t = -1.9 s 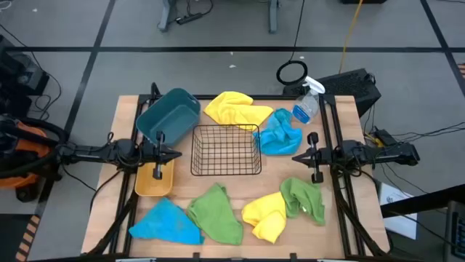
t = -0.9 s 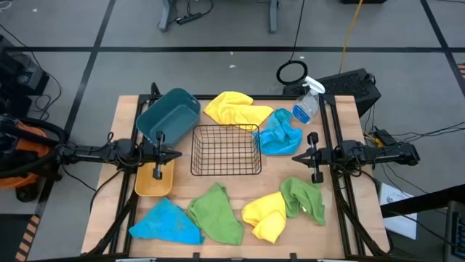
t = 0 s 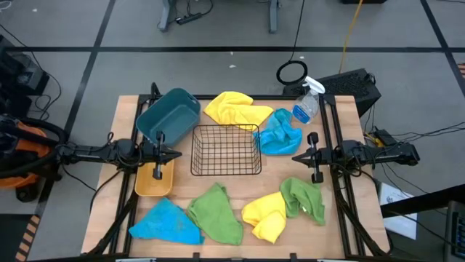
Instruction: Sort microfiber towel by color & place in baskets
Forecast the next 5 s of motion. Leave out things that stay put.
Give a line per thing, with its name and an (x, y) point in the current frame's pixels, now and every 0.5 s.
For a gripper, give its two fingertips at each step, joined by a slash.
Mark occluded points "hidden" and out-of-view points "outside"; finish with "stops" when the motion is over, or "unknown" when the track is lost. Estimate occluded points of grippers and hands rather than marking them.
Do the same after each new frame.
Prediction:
robot's left gripper: (182, 155)/(182, 155) (182, 155)/(182, 155) (182, 155)/(182, 155) (182, 155)/(182, 155) (182, 154)/(182, 155) (178, 145)/(178, 146) (170, 134)/(170, 134) (193, 150)/(193, 151) (201, 157)/(201, 158) (201, 145)/(201, 146) (214, 156)/(214, 156)
robot's right gripper: (292, 159)/(292, 159) (292, 159)/(292, 159) (292, 159)/(292, 159) (292, 159)/(292, 159) (292, 153)/(292, 153) (294, 146)/(294, 146) (292, 149)/(292, 149) (291, 150)/(291, 150) (299, 142)/(299, 142) (318, 118)/(318, 118) (286, 141)/(286, 141)

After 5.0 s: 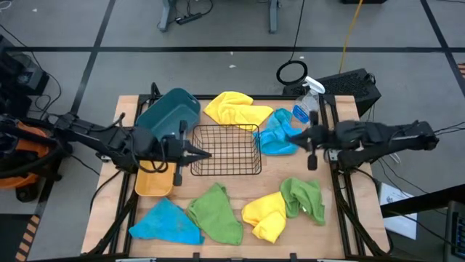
green microfiber towel: (217, 215) (217, 215) (217, 215) (217, 216) (219, 217) (221, 218) (223, 219) (230, 216) (238, 208) (242, 201) (250, 194)
robot's left gripper: (214, 156)/(214, 156) (222, 180)/(221, 184) (225, 201)/(224, 216) (223, 214)/(222, 230) (218, 208)/(220, 225) (215, 213)/(216, 227) (220, 219)/(220, 220) (233, 216)/(233, 217) (241, 212)/(241, 213) (245, 202)/(245, 202) (253, 198)/(253, 199)
robot's right gripper: (286, 141)/(286, 141) (280, 162)/(280, 162) (280, 176)/(280, 176) (280, 183)/(280, 183) (281, 186)/(281, 186) (282, 187)/(282, 187) (282, 190)/(282, 190) (275, 205)/(275, 205) (264, 222)/(259, 209) (260, 220)/(254, 198) (254, 205)/(253, 183)

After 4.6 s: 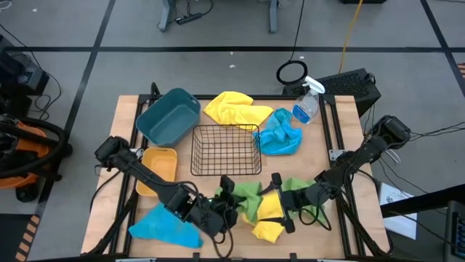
green microfiber towel: (243, 199) (251, 193) (252, 195) (253, 197) (258, 199) (277, 208) (273, 207) (267, 202) (267, 198) (267, 190) (268, 188)
robot's left gripper: (246, 198)/(246, 198) (254, 200)/(254, 201) (256, 206)/(253, 218) (252, 201)/(250, 217) (245, 201)/(244, 217) (242, 197)/(243, 213) (262, 204)/(259, 220) (261, 204)/(259, 220) (261, 200)/(259, 220) (267, 178)/(268, 202) (269, 179)/(270, 198)
robot's right gripper: (259, 219)/(254, 196) (253, 204)/(252, 184) (254, 205)/(254, 203) (255, 202)/(255, 202) (266, 197)/(266, 197) (286, 215)/(286, 214) (274, 207)/(273, 206) (266, 194)/(266, 193) (265, 189)/(265, 188) (264, 185)/(264, 184) (264, 187)/(263, 184)

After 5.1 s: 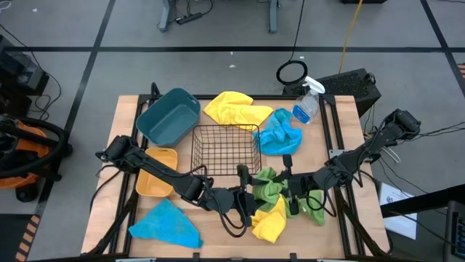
green microfiber towel: (268, 188) (261, 180) (252, 174) (234, 169) (220, 165) (217, 162) (211, 143) (230, 170) (218, 155) (213, 150) (219, 155)
robot's left gripper: (270, 182)/(271, 197) (268, 186)/(268, 187) (256, 172)/(257, 174) (238, 167)/(239, 168) (219, 162)/(220, 164) (220, 159)/(221, 161) (212, 139)/(213, 140) (239, 163)/(239, 165) (223, 148)/(224, 150) (212, 132)/(213, 133) (228, 151)/(229, 152)
robot's right gripper: (264, 188)/(263, 184) (265, 188)/(264, 176) (274, 180)/(275, 163) (279, 186)/(278, 171) (279, 186)/(277, 171) (278, 186)/(276, 172) (277, 187)/(276, 172) (278, 190)/(275, 176) stops

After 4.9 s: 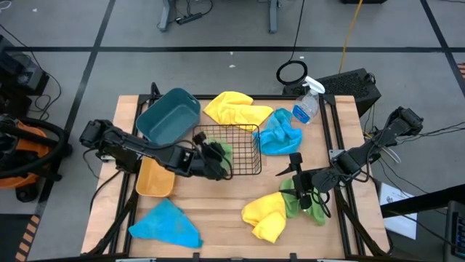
robot's left gripper: (225, 148)/(226, 149) (225, 146)/(226, 148) (224, 151)/(225, 153) (222, 153)/(223, 155) (217, 150)/(219, 153) (215, 145)/(221, 154) (214, 148)/(219, 158) (231, 149)/(235, 161) (231, 151)/(235, 163) stops
robot's right gripper: (279, 190)/(276, 176) (280, 190)/(277, 176) (280, 189)/(278, 175) (281, 189)/(278, 175) (281, 189)/(278, 175) (281, 189)/(278, 175) (285, 189)/(283, 175) (309, 208)/(306, 195) (309, 210)/(307, 193) (301, 205)/(302, 187) (298, 203)/(299, 197)

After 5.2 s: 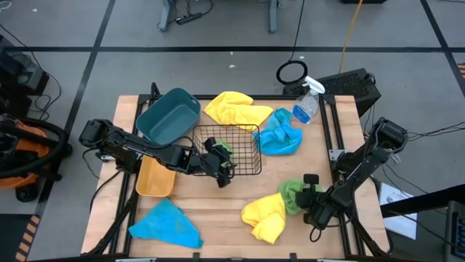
green microfiber towel: (298, 195) (296, 178) (289, 175) (272, 188) (262, 189) (258, 189) (260, 186) (259, 184) (247, 160) (245, 154) (245, 155)
robot's left gripper: (233, 153)/(237, 165) (236, 152)/(240, 164) (246, 158)/(249, 172) (248, 168)/(249, 184) (248, 182)/(247, 198) (255, 184)/(254, 199) (260, 182)/(260, 194) (256, 185)/(256, 186) (246, 159)/(246, 160) (241, 146)/(242, 147) (240, 145)/(243, 156)
robot's right gripper: (298, 197)/(298, 196) (295, 178)/(296, 177) (292, 177)/(292, 175) (274, 200)/(274, 199) (263, 193)/(263, 192) (257, 189)/(257, 188) (256, 191)/(256, 187) (259, 187)/(258, 173) (275, 179)/(276, 163) (279, 187)/(280, 172) (278, 187)/(278, 172)

